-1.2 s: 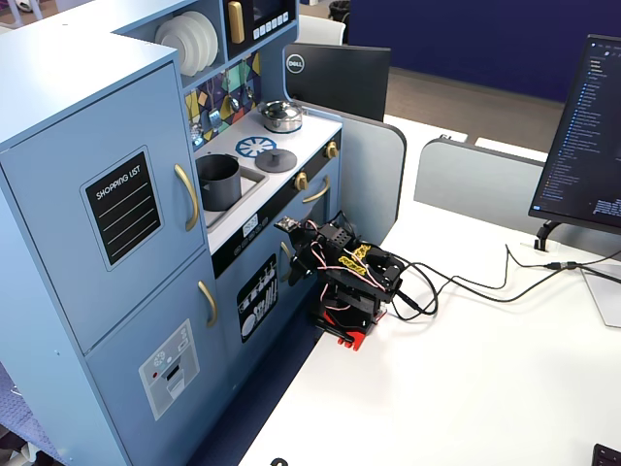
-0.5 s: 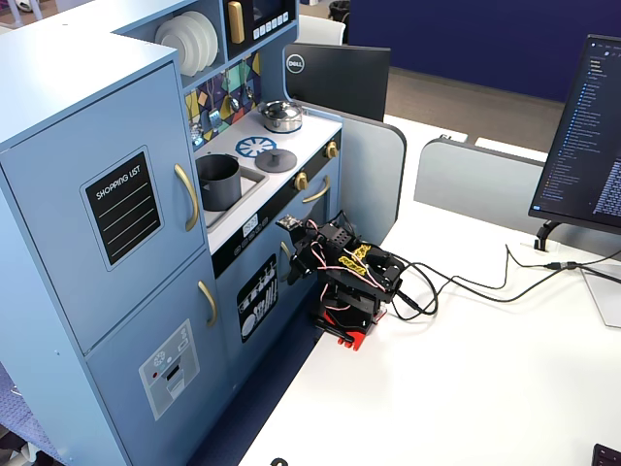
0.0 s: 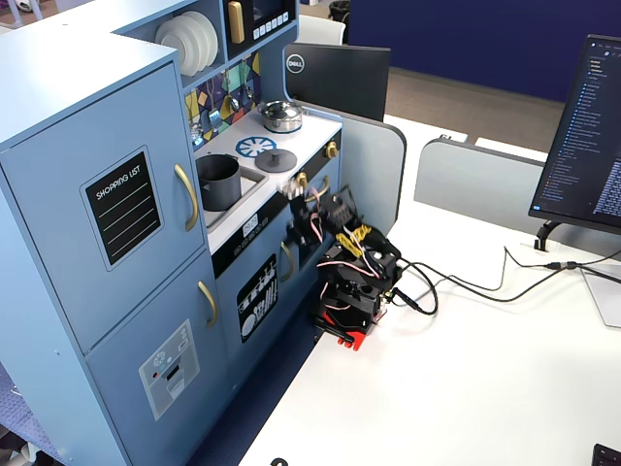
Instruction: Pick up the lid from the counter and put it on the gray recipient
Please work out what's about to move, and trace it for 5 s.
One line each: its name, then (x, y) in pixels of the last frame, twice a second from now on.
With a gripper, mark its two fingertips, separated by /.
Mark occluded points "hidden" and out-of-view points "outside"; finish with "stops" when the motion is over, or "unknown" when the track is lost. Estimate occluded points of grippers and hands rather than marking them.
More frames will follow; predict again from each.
gray round lid: (276, 160) (276, 160) (276, 160) (276, 160) (276, 160) (276, 160) (269, 147) (260, 131) (226, 141) (220, 153) (216, 163)
black robot gripper: (285, 247)/(289, 245) (285, 183)/(289, 181) (274, 164)/(279, 160) (267, 164)/(275, 157) (265, 163)/(274, 156) (266, 158)/(274, 155) (261, 145)/(267, 141) (254, 129)/(258, 124) (220, 138)/(224, 133) (212, 151)/(216, 145) (205, 162)/(210, 155)

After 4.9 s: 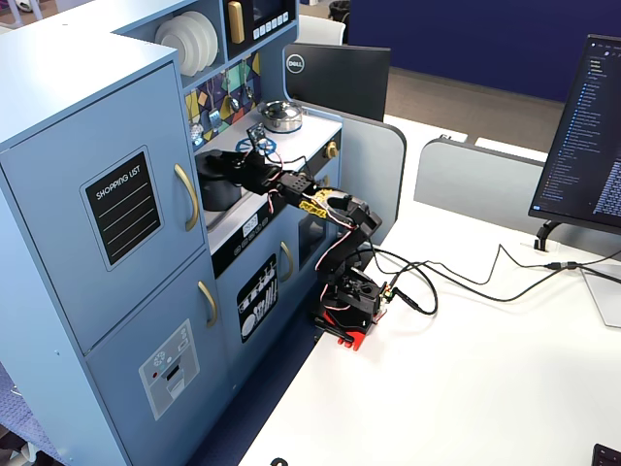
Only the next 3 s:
black robot gripper: (206, 161)/(210, 155) (204, 165)/(209, 155) (202, 168)/(209, 155) (201, 172)/(209, 154) (249, 219)/(255, 210) (289, 261)/(292, 258) (292, 281)/(295, 278)

